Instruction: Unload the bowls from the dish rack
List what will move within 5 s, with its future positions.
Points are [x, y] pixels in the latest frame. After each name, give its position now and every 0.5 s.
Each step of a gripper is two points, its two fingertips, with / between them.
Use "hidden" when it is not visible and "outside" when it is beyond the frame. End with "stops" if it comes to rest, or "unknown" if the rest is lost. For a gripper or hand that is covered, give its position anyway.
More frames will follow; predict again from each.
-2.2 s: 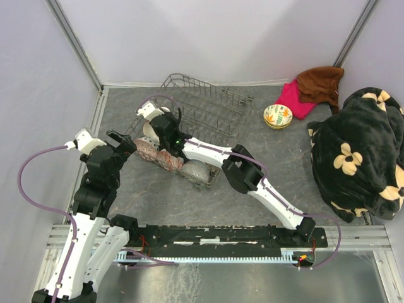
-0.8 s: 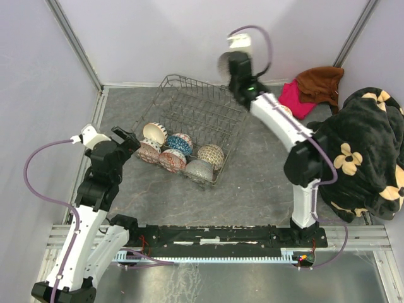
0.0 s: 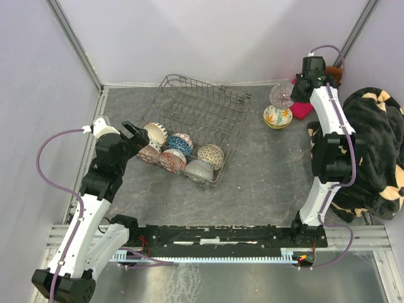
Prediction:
purple striped bowl: [282, 96] [280, 107] [278, 111] [277, 113] [277, 113] [278, 114] [278, 114] [278, 114] hidden [278, 114] [278, 114]
robot's left gripper: [127, 143]/[145, 131] [128, 142]/[145, 129] [128, 141]/[145, 129] [128, 141]/[145, 128] [128, 141]/[145, 128] [127, 140]/[145, 128] [127, 140]/[144, 128] [126, 141]/[143, 128] [119, 144]/[136, 130] [102, 151]/[118, 134] [99, 155]/[115, 137]
robot's right gripper: [295, 100]/[295, 100] [292, 111]/[292, 111] [289, 117]/[289, 117] [289, 118]/[289, 118] [287, 118]/[289, 118] [284, 116]/[290, 118] [288, 114]/[295, 116] [289, 111]/[296, 113] [233, 98]/[241, 96] [168, 119]/[177, 112] [152, 132]/[160, 123]

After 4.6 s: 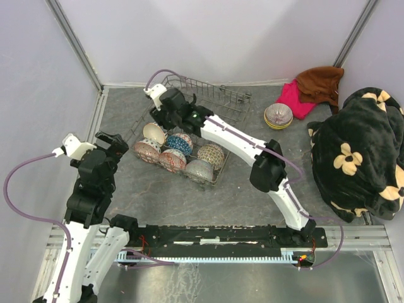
cream bowl with dark stripes: [155, 133] hidden hidden hidden hidden hidden hidden hidden [157, 102] [257, 68] [281, 91]
robot's left gripper: [101, 152]/[118, 135] [97, 155]/[114, 138] [95, 157]/[110, 139] [95, 157]/[110, 139] [96, 158]/[111, 140] [96, 158]/[112, 140] [95, 158]/[111, 141] [95, 158]/[111, 141] [95, 156]/[111, 139] [120, 145]/[136, 131] [126, 142]/[143, 129]
robot's right gripper: [161, 123]/[170, 115] [152, 133]/[159, 124] [156, 130]/[161, 124] [158, 130]/[162, 125] [162, 126]/[162, 126] [162, 125]/[162, 125] [161, 122]/[161, 122] [161, 117]/[161, 117] [170, 93]/[170, 93] [273, 64]/[273, 64] [297, 96]/[297, 96]

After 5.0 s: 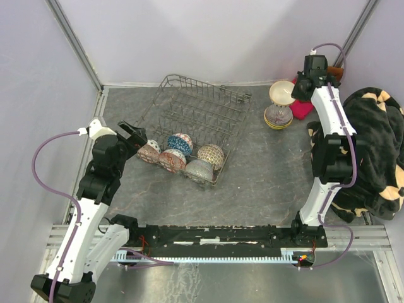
cream bowl with dark stripes: [282, 94] [280, 103] [279, 111] stops
robot's left gripper: [126, 142]/[143, 129] [126, 143]/[143, 130] [126, 143]/[143, 130] [126, 143]/[143, 130] [126, 143]/[143, 130] [126, 143]/[143, 130] [126, 143]/[142, 130] [124, 144]/[140, 131] [117, 146]/[133, 132] [110, 149]/[126, 134] [109, 150]/[125, 134]
robot's right gripper: [296, 97]/[296, 97] [294, 107]/[294, 107] [293, 115]/[293, 115] [292, 116]/[292, 116] [291, 116]/[293, 117] [289, 117]/[296, 120] [290, 100]/[304, 104] [218, 105]/[230, 100] [178, 140]/[186, 131] [176, 143]/[181, 136] [179, 141]/[183, 135]

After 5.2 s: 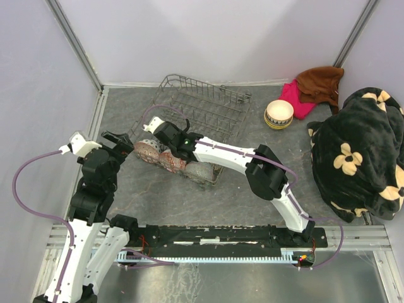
blue patterned bowl: hidden hidden hidden hidden hidden [275, 78] [279, 92] [279, 103] [280, 107] stops
robot's right gripper: [180, 139]/[183, 135] [185, 135]/[185, 135] [186, 133]/[186, 133] [186, 130]/[186, 130] [192, 111]/[192, 111] [281, 73]/[281, 73] [295, 92]/[295, 92] [293, 106]/[293, 106] [294, 109]/[294, 109] [293, 111]/[293, 111] [290, 110]/[295, 112]

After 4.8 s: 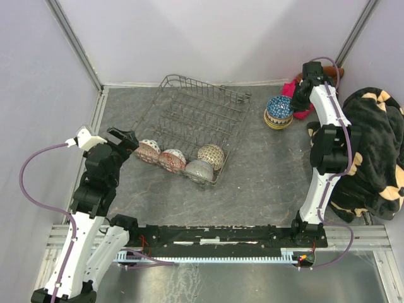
robot's right gripper: [292, 111]/[294, 111] [291, 110]/[298, 112] [282, 93]/[292, 94] [217, 138]/[225, 133] [209, 153]/[215, 147] [212, 151]/[218, 146] [218, 148]/[219, 147] [220, 147]/[220, 147] stops

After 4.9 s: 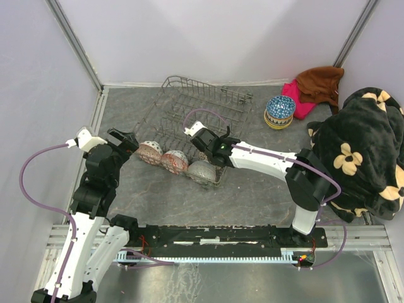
brown lattice bowl: [211, 157] hidden [208, 148] [209, 139] [238, 86] [279, 87] [281, 98] [280, 104] stops
robot's right gripper: [222, 147]/[222, 147] [218, 148]/[218, 148] [216, 144]/[216, 144] [216, 133]/[216, 133] [246, 79]/[246, 79] [295, 88]/[295, 88] [293, 100]/[293, 100] [294, 106]/[294, 106] [293, 105]/[296, 106] [294, 99]/[304, 100] [229, 118]/[239, 112]

